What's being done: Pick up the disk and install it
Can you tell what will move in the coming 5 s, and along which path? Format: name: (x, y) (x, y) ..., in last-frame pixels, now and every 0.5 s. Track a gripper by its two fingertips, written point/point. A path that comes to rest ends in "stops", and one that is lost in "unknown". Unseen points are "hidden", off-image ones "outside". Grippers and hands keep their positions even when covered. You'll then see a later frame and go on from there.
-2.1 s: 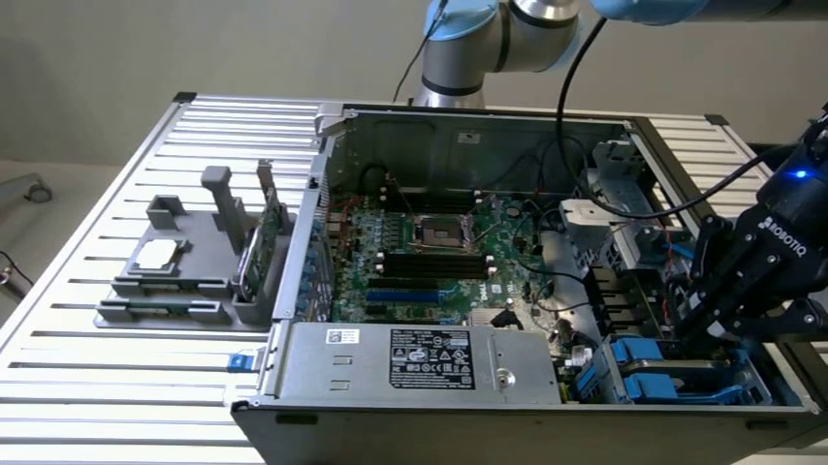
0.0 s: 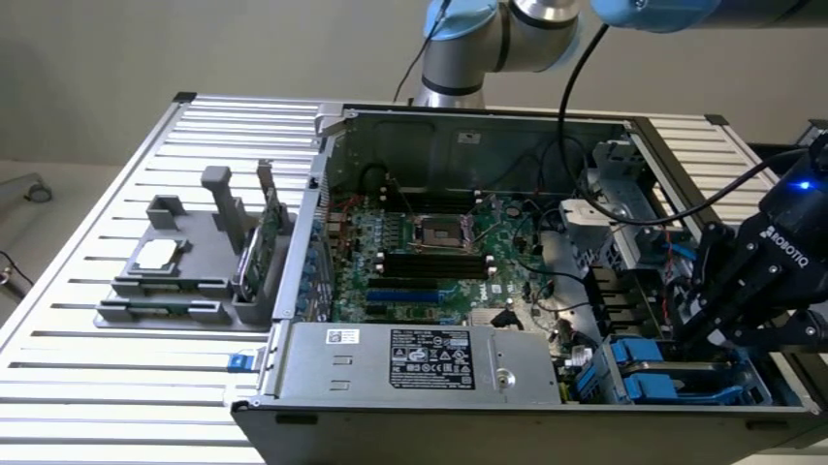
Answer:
gripper: (693, 353)/(689, 346) (692, 354)/(688, 347) (692, 353)/(688, 347) (694, 357)/(686, 343) (699, 357)/(687, 337) (706, 350)/(693, 330) (711, 344)/(698, 324) (718, 336)/(704, 315) (724, 328)/(710, 307) (708, 321)/(695, 300) (681, 318)/(669, 297)

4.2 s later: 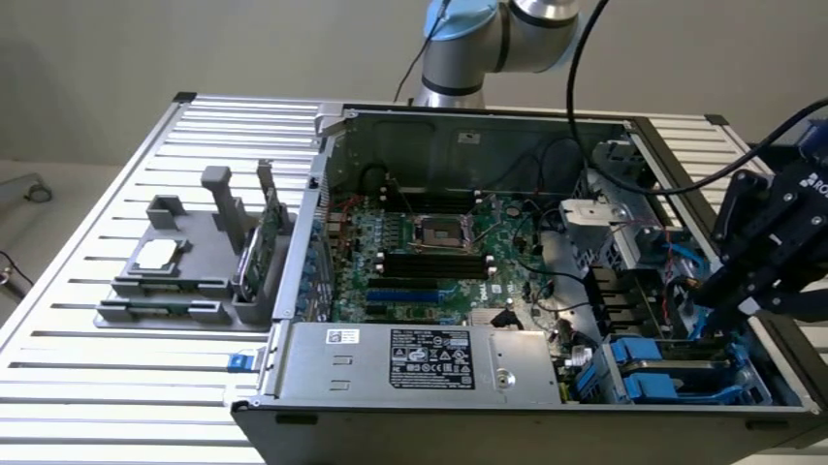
gripper: (722, 324)/(707, 304) (698, 319)/(685, 299) (669, 317)/(658, 296) (653, 315)/(642, 294) (653, 315)/(642, 294) (653, 315)/(642, 294) (653, 315)/(642, 294) (653, 314)/(643, 292) (660, 317)/(650, 295) (671, 326)/(661, 303) (687, 335)/(676, 312)

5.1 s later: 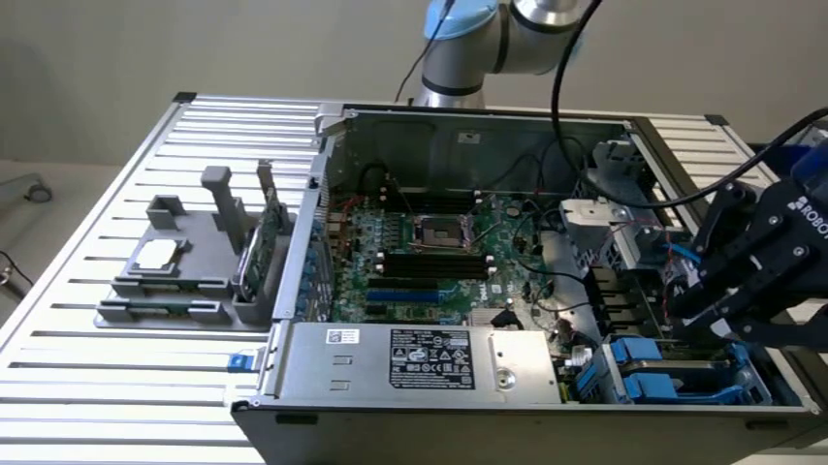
gripper: (690, 337)/(678, 313) (702, 345)/(690, 321) (711, 357)/(699, 332) (721, 367)/(708, 342) (729, 372)/(716, 346) (738, 374)/(724, 348) (743, 370)/(729, 345) (734, 353)/(722, 328) (730, 342)/(719, 317) stops

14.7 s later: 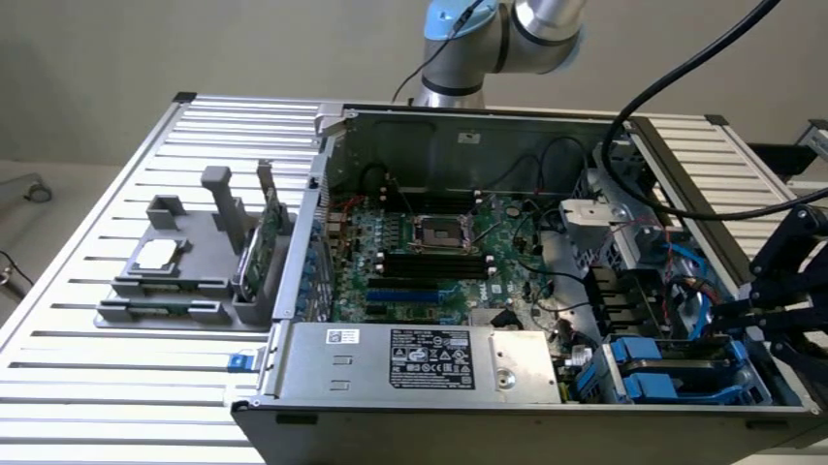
gripper: (726, 321)/(724, 313) (734, 311)/(733, 303) (733, 303)/(731, 295) (719, 295)/(717, 287) (703, 284)/(701, 276) (695, 283)/(694, 275) (694, 301)/(692, 293) (686, 312)/(683, 304) (682, 316)/(680, 309) stops

